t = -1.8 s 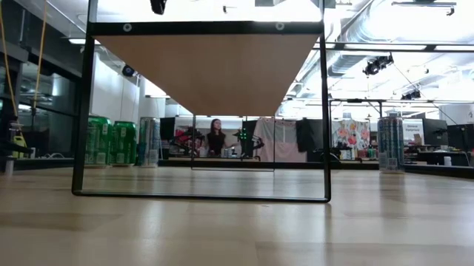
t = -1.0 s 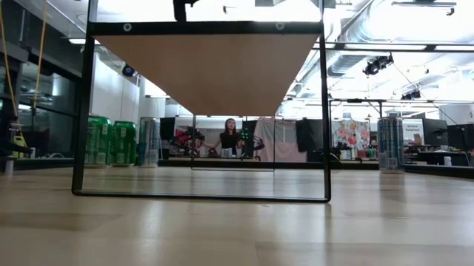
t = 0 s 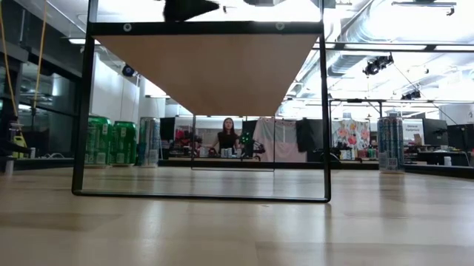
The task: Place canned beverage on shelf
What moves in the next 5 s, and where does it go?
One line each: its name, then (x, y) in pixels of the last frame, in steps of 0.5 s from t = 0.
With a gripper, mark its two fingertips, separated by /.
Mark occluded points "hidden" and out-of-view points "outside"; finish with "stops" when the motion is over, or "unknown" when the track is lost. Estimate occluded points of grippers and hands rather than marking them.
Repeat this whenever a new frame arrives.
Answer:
left gripper: (219, 7)/(207, 12) (187, 7)/(183, 8) (156, 8)/(159, 5) (130, 8)/(139, 2) (130, 8)/(139, 2) (130, 7)/(139, 2) (129, 10)/(138, 5) (127, 13)/(137, 8) (125, 20)/(137, 15) (121, 45)/(141, 40) (117, 71)/(144, 65)
right gripper: (244, 1)/(256, 4) (252, 22)/(269, 29) (260, 42)/(282, 53) (266, 59)/(292, 72) (265, 58)/(291, 70) (263, 56)/(291, 68) (267, 60)/(293, 70) (273, 66)/(297, 73) (279, 69)/(301, 74) (286, 64)/(304, 66) (293, 59)/(308, 59)

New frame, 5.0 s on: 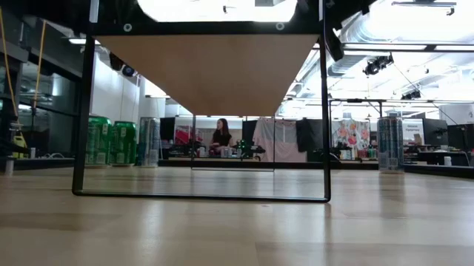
left gripper: (117, 71)/(144, 65) (131, 82)/(146, 75) (138, 75)/(144, 68) (131, 40)/(138, 35) (128, 24)/(134, 22) (126, 21)/(132, 21) (125, 18)/(131, 19) (125, 16)/(131, 17) (125, 16)/(131, 16) (124, 18)/(130, 18) (120, 24)/(126, 24)
right gripper: (293, 59)/(308, 59) (295, 59)/(316, 67) (298, 52)/(318, 61) (301, 33)/(312, 36) (298, 20)/(305, 21) (290, 9)/(296, 10) (284, 1)/(290, 2) outside (284, 0)/(289, 1) stops

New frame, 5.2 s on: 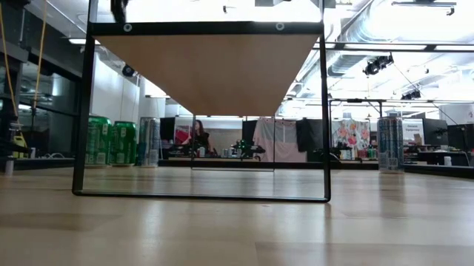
green soda can: (97, 141) (97, 141) (97, 141) (98, 141) (102, 140) (100, 140) (97, 141) (96, 141) (98, 140) (100, 120) (106, 84)
left gripper: (118, 26)/(124, 26) (99, 53)/(125, 57) (78, 86)/(117, 92) (73, 113)/(110, 117) (81, 116)/(121, 120) (80, 120)/(119, 126) (79, 125)/(116, 131) (79, 130)/(113, 136) (87, 132)/(119, 137) (90, 110)/(123, 112) (93, 90)/(124, 88)
right gripper: (284, 0)/(289, 1) (284, 3)/(290, 4) (285, 6)/(290, 7) (286, 10)/(291, 11) (286, 12)/(291, 13) (286, 13)/(291, 14) (286, 14)/(291, 15) (286, 15)/(291, 16) (286, 15)/(291, 16) (286, 18)/(291, 18) (287, 24)/(293, 24)

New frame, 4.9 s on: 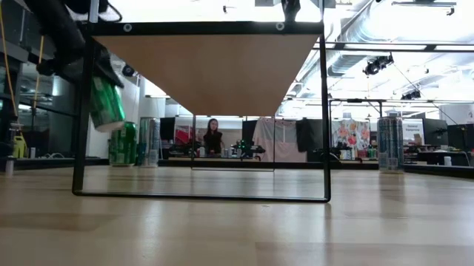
green soda can: (104, 103) (113, 7) (152, 6) (179, 7) (188, 8) (194, 7) (196, 7) (199, 12) stops
right gripper: (287, 24)/(293, 24) (287, 24)/(293, 24) (285, 16)/(291, 16) (284, 11)/(290, 11) outside outside outside outside outside outside outside

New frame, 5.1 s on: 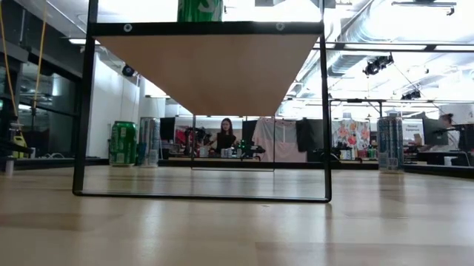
green soda can: (200, 15) (200, 15) (200, 15) (200, 15) (201, 14) (202, 12) (203, 11) (193, 6) (183, 6) (197, 8) (224, 10)
right gripper: outside outside outside outside outside outside (194, 6)/(221, 21) (183, 4)/(207, 20) (173, 5)/(194, 20) (188, 9)/(210, 22) (215, 2)/(232, 23)

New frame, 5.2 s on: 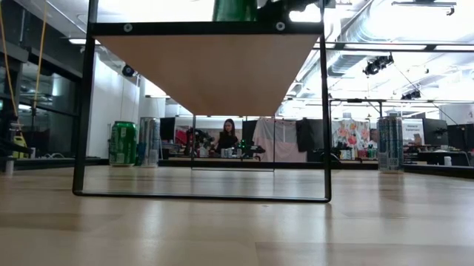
green soda can: (235, 10) (229, 16) (230, 20) stops
right gripper: (226, 0)/(241, 24) (227, 4)/(233, 27) (230, 5)/(236, 29) (230, 3)/(237, 30) (239, 1)/(242, 26) (255, 0)/(256, 23) (283, 0)/(295, 18) outside outside (202, 8)/(252, 27) (200, 16)/(253, 31)

